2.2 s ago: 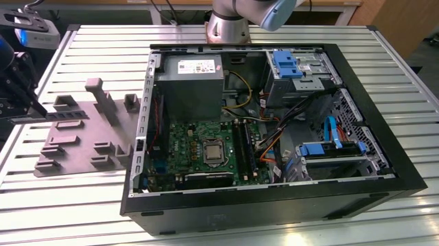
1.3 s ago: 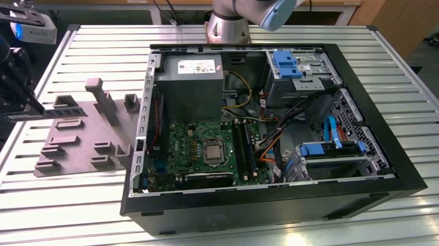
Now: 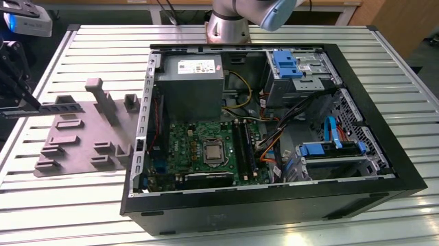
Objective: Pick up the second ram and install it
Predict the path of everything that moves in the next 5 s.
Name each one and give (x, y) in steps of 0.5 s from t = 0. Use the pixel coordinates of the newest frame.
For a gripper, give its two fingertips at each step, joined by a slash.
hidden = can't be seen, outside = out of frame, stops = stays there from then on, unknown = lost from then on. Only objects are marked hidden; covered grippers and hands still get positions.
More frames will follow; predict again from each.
RAM stick: (42, 111) (40, 110) (39, 108) (37, 107) (36, 105) (34, 104) (33, 103) (32, 101) (30, 100) (29, 98) (27, 97)
gripper: (34, 113)/(33, 113) (32, 111)/(32, 112) (31, 110)/(30, 111) (29, 109)/(29, 109) (28, 107)/(27, 108) (26, 106)/(26, 106) (25, 105)/(25, 105) (23, 103)/(23, 104) (22, 102)/(22, 102) (20, 100)/(20, 101) (19, 99)/(19, 100)

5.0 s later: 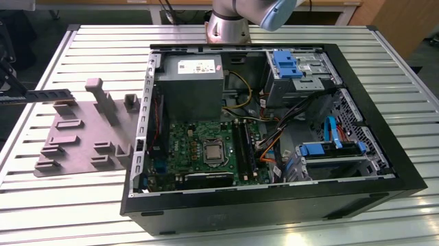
RAM stick: (27, 97) (26, 95) (24, 94) (22, 92) (21, 91) (19, 89) (18, 87) (16, 86) stops
gripper: (19, 99)/(19, 100) (17, 97)/(17, 98) (16, 96)/(16, 97) (14, 94)/(14, 95) (13, 93)/(12, 94) (11, 91)/(11, 92) (9, 89)/(9, 90) (7, 88)/(7, 88) stops

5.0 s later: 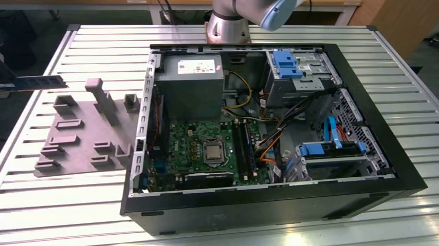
RAM stick: (16, 84) (18, 84) (20, 84) (23, 84) (25, 84) (28, 83) (31, 83) (34, 83) (38, 83) (41, 83) (45, 83)
gripper: (7, 86)/(7, 87) (9, 86)/(9, 87) (12, 86)/(12, 87) (15, 86)/(15, 87) (18, 86)/(18, 86) (20, 86)/(20, 86) (23, 86)/(23, 86) (26, 85)/(26, 86) (30, 85)/(29, 86) (33, 85)/(33, 86) (37, 85)/(37, 86)

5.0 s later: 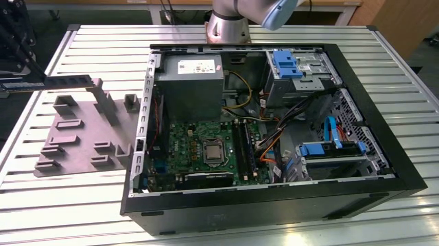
RAM stick: (45, 83) (48, 83) (51, 83) (54, 83) (58, 83) (60, 83) (63, 83) (67, 82) (71, 82) (74, 82) (78, 82)
gripper: (37, 85)/(37, 86) (41, 85)/(40, 86) (44, 85)/(44, 86) (48, 85)/(47, 85) (51, 85)/(51, 85) (55, 84)/(55, 85) (58, 84)/(58, 85) (62, 84)/(61, 85) (65, 84)/(65, 85) (68, 84)/(68, 85) (72, 84)/(72, 85)

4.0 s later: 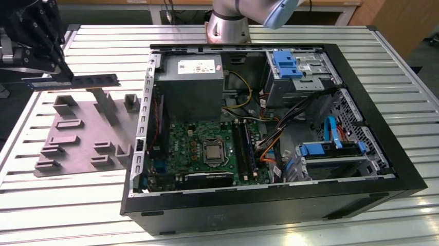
RAM stick: (71, 82) (74, 82) (78, 82) (81, 82) (84, 82) (88, 82) (92, 82) (96, 81) (99, 81) (104, 81) (108, 81)
gripper: (65, 84)/(65, 85) (68, 84)/(68, 85) (72, 84)/(72, 85) (75, 84)/(75, 84) (79, 84)/(79, 84) (83, 83)/(82, 84) (86, 83)/(86, 84) (90, 83)/(90, 84) (94, 83)/(94, 84) (98, 83)/(98, 84) (102, 83)/(102, 83)

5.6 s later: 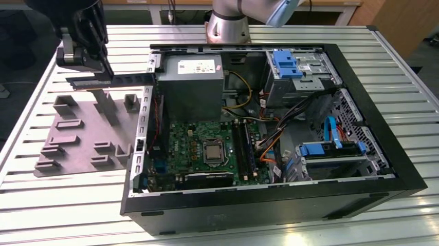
RAM stick: (112, 81) (115, 81) (119, 81) (122, 81) (125, 81) (128, 81) (132, 80) (136, 80) (140, 80) (143, 80) (146, 80)
gripper: (106, 83)/(106, 83) (110, 82)/(109, 83) (113, 82)/(113, 83) (117, 82)/(117, 83) (120, 82)/(120, 83) (124, 82)/(124, 83) (128, 82)/(127, 83) (131, 82)/(131, 82) (135, 82)/(135, 82) (139, 81)/(138, 82) (142, 81)/(142, 82)

